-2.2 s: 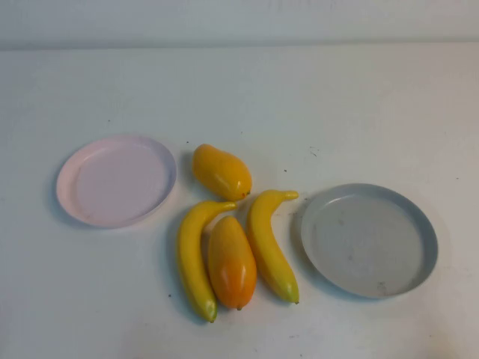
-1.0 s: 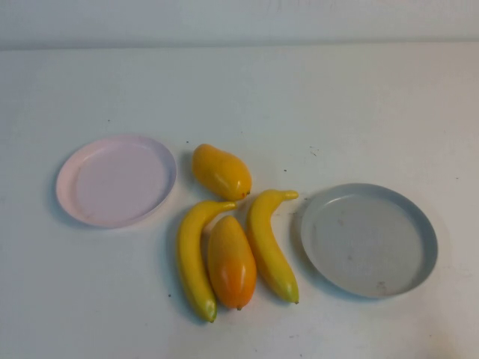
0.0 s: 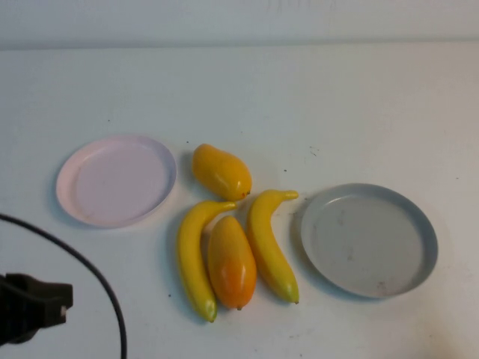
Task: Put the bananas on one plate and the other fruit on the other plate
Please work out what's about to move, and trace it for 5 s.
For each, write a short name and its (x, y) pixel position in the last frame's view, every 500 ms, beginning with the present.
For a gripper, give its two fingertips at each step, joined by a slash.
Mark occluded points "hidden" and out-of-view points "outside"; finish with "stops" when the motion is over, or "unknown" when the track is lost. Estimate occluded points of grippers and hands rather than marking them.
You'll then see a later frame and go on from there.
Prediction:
orange-red mango: (232, 262) (232, 262) (232, 262) (232, 262) (233, 263) (233, 266) (234, 260) (239, 226) (102, 180) (89, 181) (75, 182)
robot's left gripper: (63, 297)/(63, 297) (142, 249)/(142, 249) (233, 268)/(233, 268) (235, 239)/(268, 254) (230, 236)/(281, 251) (216, 246)/(265, 264) (218, 252)/(257, 266) (226, 204)/(261, 217) (86, 161)/(120, 166) (65, 164)/(111, 173) (147, 136)/(196, 141)

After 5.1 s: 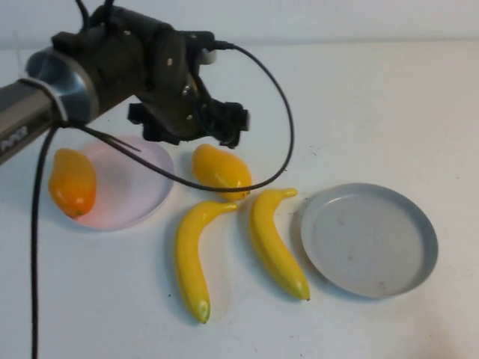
yellow mango: (222, 172) (222, 172) (221, 170) (222, 168) (223, 151) (165, 145) (132, 173) (138, 188) (138, 185) stops
robot's left gripper: (182, 138)/(230, 141) (209, 168)/(255, 164) (200, 182)/(244, 179) (203, 172)/(245, 172) (207, 166)/(242, 170) (135, 131)/(175, 137) (112, 175)/(150, 181) (106, 153)/(155, 161) (97, 196)/(99, 196) (38, 280)/(39, 280) (13, 267)/(14, 267)

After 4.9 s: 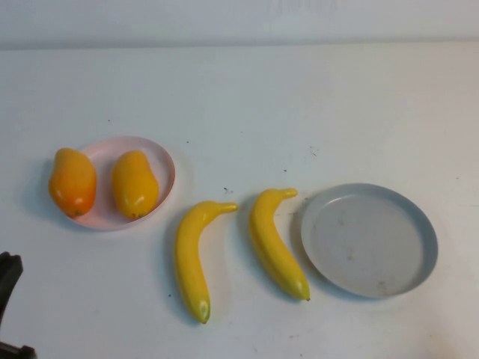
yellow banana: (273, 242) (273, 242) (273, 242) (273, 242) (273, 242) (273, 242) (273, 242) (273, 242) (273, 242) (271, 242) (300, 243)
robot's left gripper: (12, 265)/(13, 265) outside outside outside stops
robot's right gripper: outside outside outside outside outside outside outside (365, 252)/(365, 252) (254, 252)/(280, 239) (249, 254)/(276, 241) (254, 224)/(276, 216)

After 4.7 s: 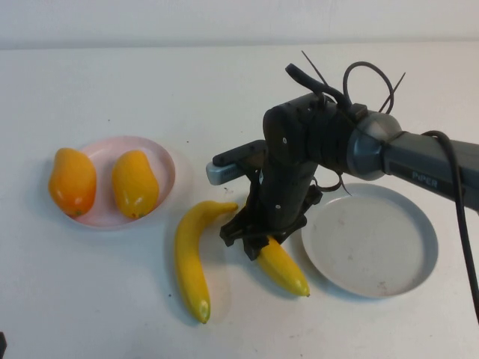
yellow banana: (269, 242) (320, 243) (370, 245) (391, 246) stops
yellow banana: (192, 257) (192, 257) (192, 257) (192, 257) (192, 257) (181, 258) (182, 243) (286, 224) (345, 233) (355, 236) (355, 236)
robot's right gripper: (252, 252)/(272, 242) (317, 213)/(341, 209) (376, 247)/(401, 246) (357, 228)/(390, 226) (177, 268)/(213, 255) (155, 271)/(192, 258) (166, 265)/(188, 257) (258, 227)/(282, 223) (335, 241)/(362, 241) (323, 228)/(357, 228) (401, 249)/(402, 248)

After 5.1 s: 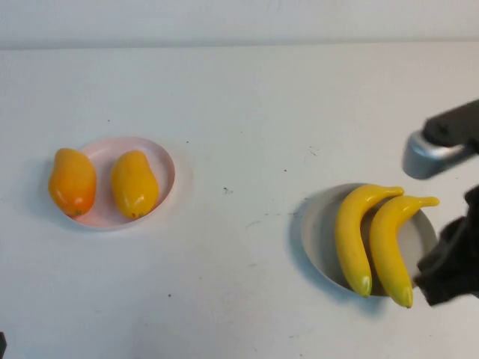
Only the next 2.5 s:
robot's right gripper: (429, 266)/(430, 265) outside outside outside outside outside

